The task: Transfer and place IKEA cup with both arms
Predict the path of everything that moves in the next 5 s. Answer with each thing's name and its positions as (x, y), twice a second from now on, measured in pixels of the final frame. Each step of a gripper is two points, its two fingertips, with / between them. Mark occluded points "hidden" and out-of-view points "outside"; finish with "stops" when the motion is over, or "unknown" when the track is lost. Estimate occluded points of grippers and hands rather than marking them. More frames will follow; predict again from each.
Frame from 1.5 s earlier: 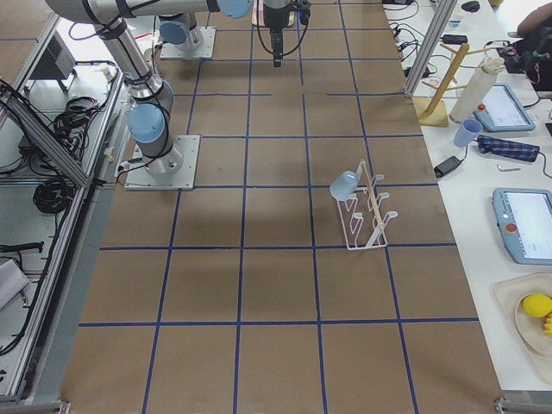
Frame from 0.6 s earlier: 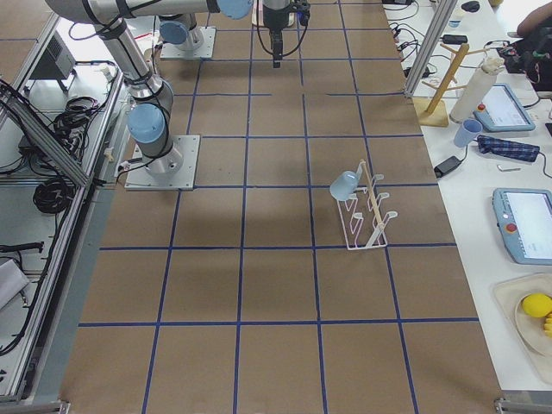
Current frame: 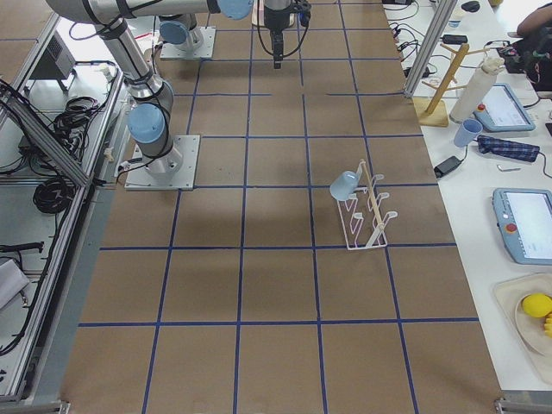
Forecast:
light blue cup: (344, 185) (344, 185) (344, 185) (344, 185) (344, 185) (344, 185) (344, 185) (344, 185) (344, 185) (345, 183) (342, 166)
robot's right gripper: (275, 52)/(277, 68) (281, 58)/(281, 75) (295, 80)/(294, 99) (316, 119)/(321, 140) (331, 153)/(338, 174) (342, 167)/(349, 188) (344, 169)/(351, 190) (343, 171)/(350, 192) (343, 174)/(349, 191) (345, 174)/(350, 189) (346, 163)/(352, 177)

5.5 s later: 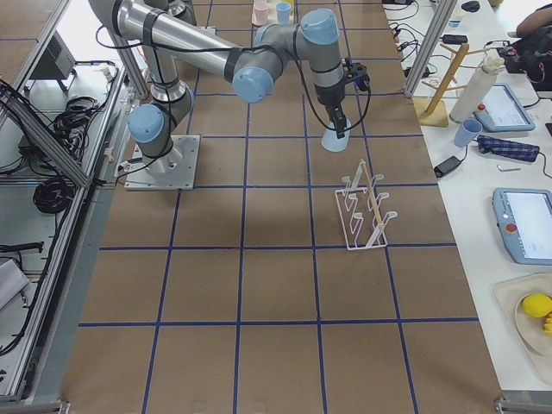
light blue cup: (336, 136) (320, 91) (304, 45) hidden hidden hidden hidden hidden hidden hidden hidden
robot's left gripper: outside outside outside (283, 6)/outside (288, 3)/outside (285, 8)/outside (279, 5)/outside stops
robot's right gripper: (336, 126)/(342, 140) (323, 82)/(326, 95) (306, 40)/(306, 54) (300, 4)/(296, 22) outside/(290, 8) outside/(287, 2) outside/(288, 8) outside/(287, 7) stops

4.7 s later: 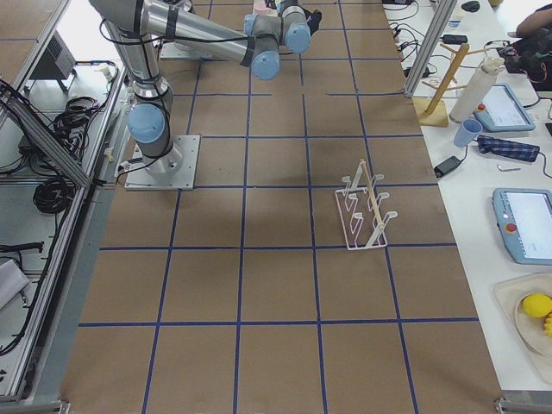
robot's left gripper: (276, 9)/outside (279, 7)/outside (283, 0)/outside outside outside outside (270, 10)/(270, 10) outside outside outside outside
robot's right gripper: outside/(284, 4) outside/(284, 5) outside/(283, 6) outside/(283, 8) outside/(288, 12) (321, 17)/(305, 38) (313, 37)/(297, 59) (298, 50)/(284, 71) (283, 62)/(278, 80) (279, 64)/(277, 82) (277, 64)/(276, 82)

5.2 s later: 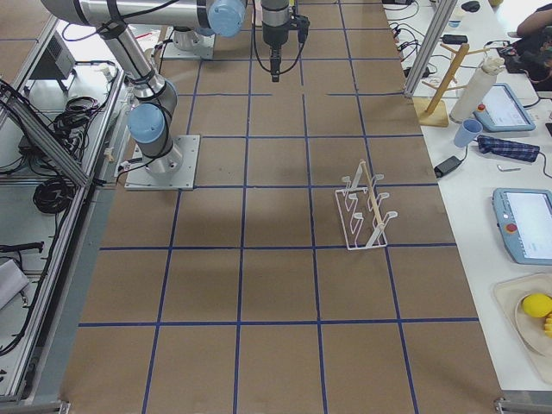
robot's left gripper: outside outside outside outside outside outside outside outside outside/(286, 0) outside outside

